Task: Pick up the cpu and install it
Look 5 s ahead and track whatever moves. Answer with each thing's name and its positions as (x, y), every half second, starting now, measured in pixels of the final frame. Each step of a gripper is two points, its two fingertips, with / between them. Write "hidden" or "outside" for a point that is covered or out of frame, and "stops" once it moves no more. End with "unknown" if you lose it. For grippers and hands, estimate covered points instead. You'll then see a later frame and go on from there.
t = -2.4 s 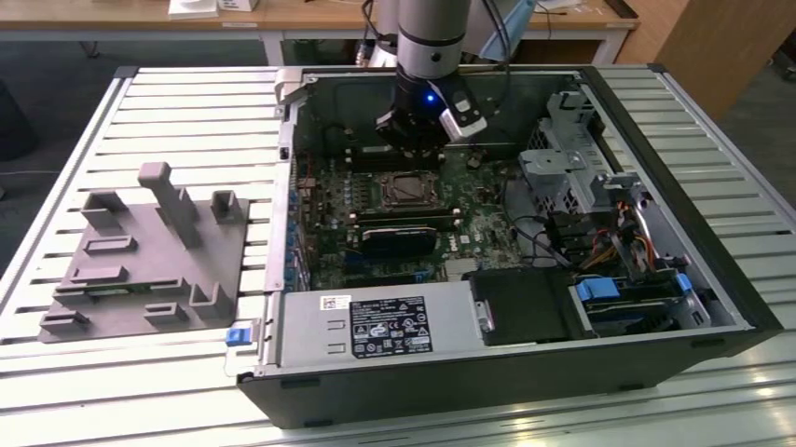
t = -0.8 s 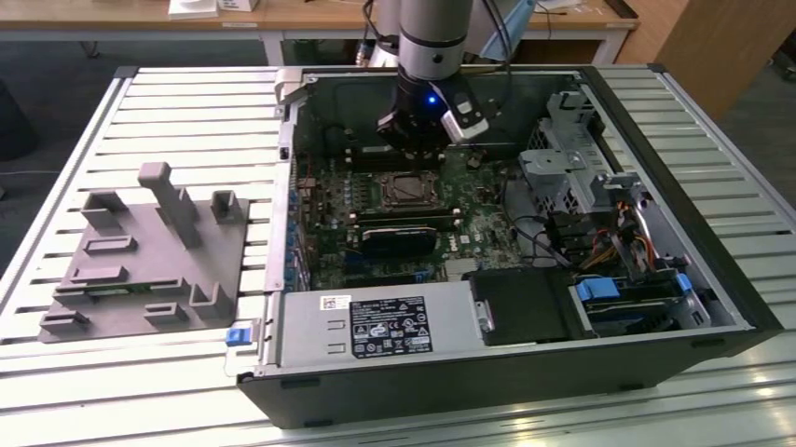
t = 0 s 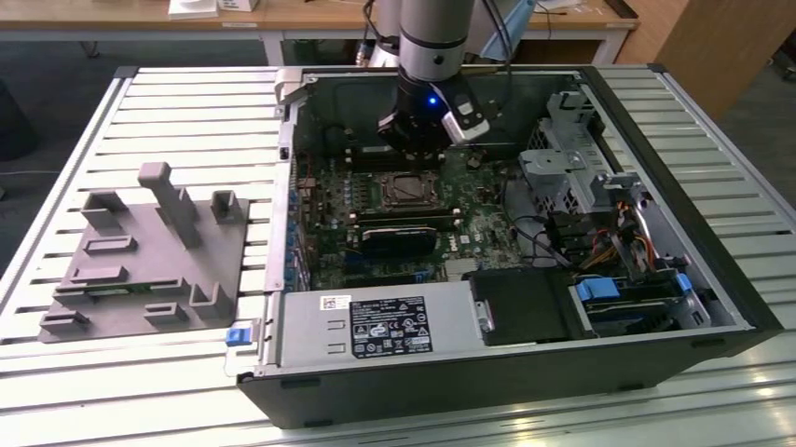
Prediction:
gripper: (420, 185)/(420, 185) (421, 185)/(420, 185) (421, 178)/(421, 178) (422, 171)/(421, 172) (423, 175)/(422, 175) (424, 179)/(423, 179) (425, 184)/(424, 184) (425, 187)/(425, 187) (426, 191)/(426, 191) (428, 199)/(428, 199) (429, 204)/(429, 204)

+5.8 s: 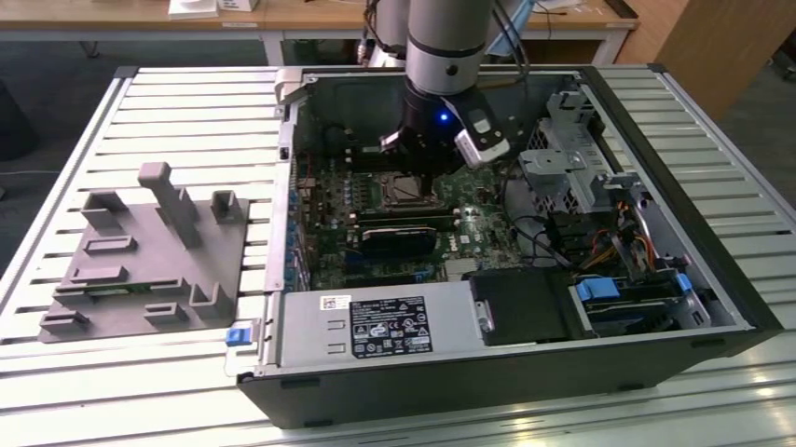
gripper: (428, 211)/(428, 211) (415, 213)/(415, 213) (412, 216)/(412, 216) (411, 219)/(410, 219) (411, 223)/(410, 223) (408, 224)/(408, 224) (403, 225)/(403, 225) (402, 228)/(402, 228) (402, 227)/(401, 227) stops

